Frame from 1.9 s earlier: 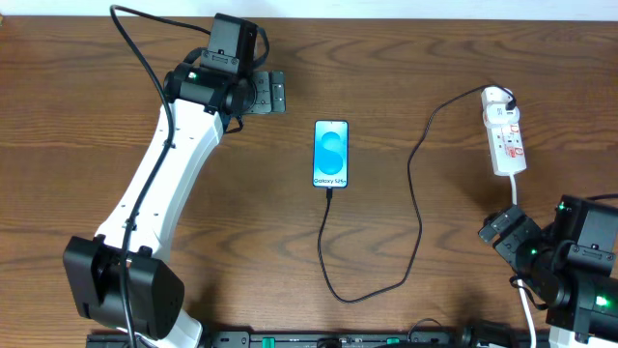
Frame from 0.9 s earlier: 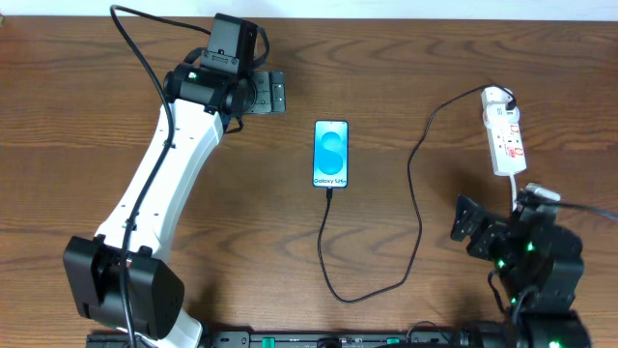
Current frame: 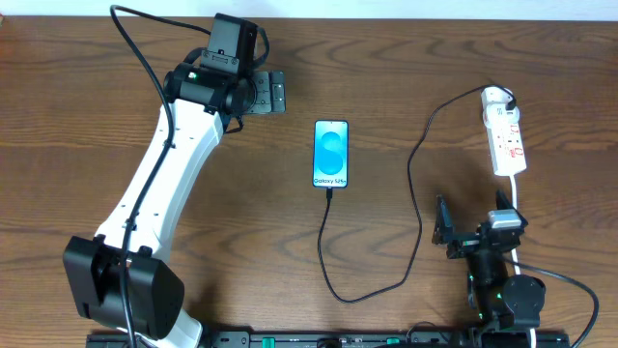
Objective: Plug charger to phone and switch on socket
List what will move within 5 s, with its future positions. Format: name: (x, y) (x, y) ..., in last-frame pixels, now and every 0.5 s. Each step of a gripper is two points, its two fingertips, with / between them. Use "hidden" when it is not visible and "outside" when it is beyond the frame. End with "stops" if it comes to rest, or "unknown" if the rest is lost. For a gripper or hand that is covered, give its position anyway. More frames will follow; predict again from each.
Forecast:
robot's left gripper: (227, 93)/(275, 92) (227, 93)/(275, 92) (227, 93)/(275, 92) (227, 93)/(275, 92) (227, 93)/(275, 92) (227, 93)/(275, 92) (220, 119)/(269, 118) (186, 156)/(240, 157) (172, 192)/(223, 194) (172, 200)/(221, 202) (167, 197)/(217, 200)

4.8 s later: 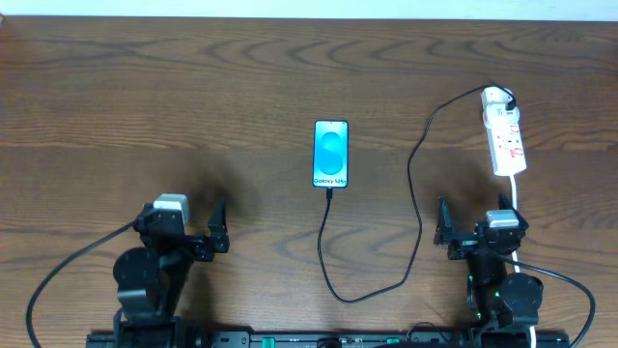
robot's left gripper: (172, 197)/(222, 201) (167, 197)/(217, 199) (167, 196)/(217, 198) (160, 198)/(210, 196) stops

